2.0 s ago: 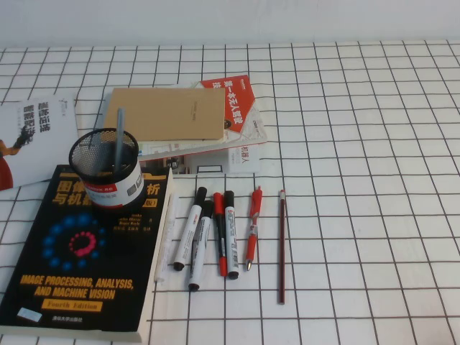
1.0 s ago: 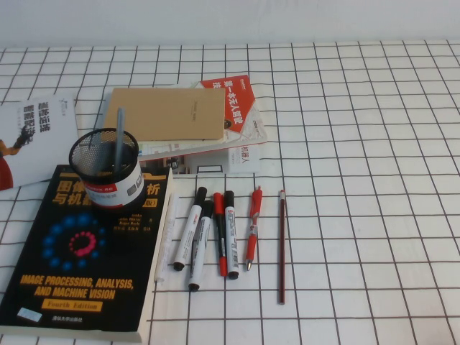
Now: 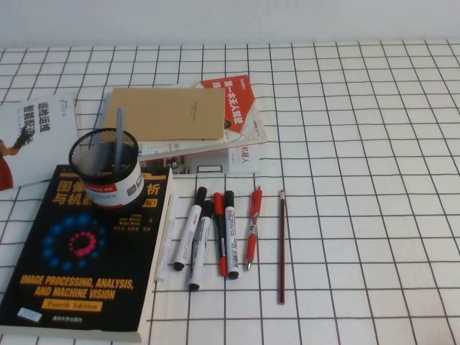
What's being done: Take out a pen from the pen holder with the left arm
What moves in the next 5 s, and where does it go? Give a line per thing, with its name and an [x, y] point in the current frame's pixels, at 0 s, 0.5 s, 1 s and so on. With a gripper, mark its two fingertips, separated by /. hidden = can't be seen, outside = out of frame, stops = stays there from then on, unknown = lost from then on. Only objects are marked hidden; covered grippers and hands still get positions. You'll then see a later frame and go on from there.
gray pen: [119, 150] [119, 150] [119, 150] [119, 150] [119, 150] [118, 150] [118, 150] [118, 149] [112, 138] [84, 81] [167, 164]
black robot gripper: outside outside outside outside outside [85, 125]/[103, 131] [95, 116]/[114, 122] [106, 108]/[125, 114] [107, 88]/[127, 93] [72, 23]/[87, 25] [169, 105]/[182, 107]

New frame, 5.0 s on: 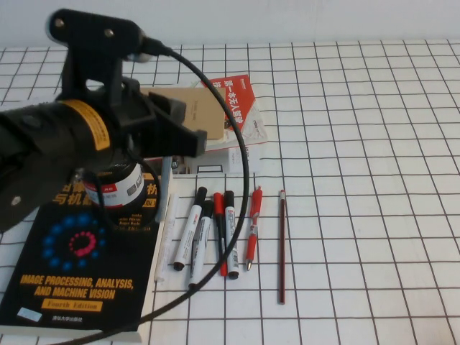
gray pen: [167, 164] [211, 215] [232, 238] [237, 243] [240, 246] stops
black robot gripper: [169, 105]/[182, 107] [215, 171]/[224, 174] [234, 200]/[243, 203] [234, 203]/[248, 206] [232, 196]/[251, 198] [231, 136]/[249, 143] [188, 165]/[202, 171] [129, 243]/[138, 248] [100, 290]/[107, 295] outside outside

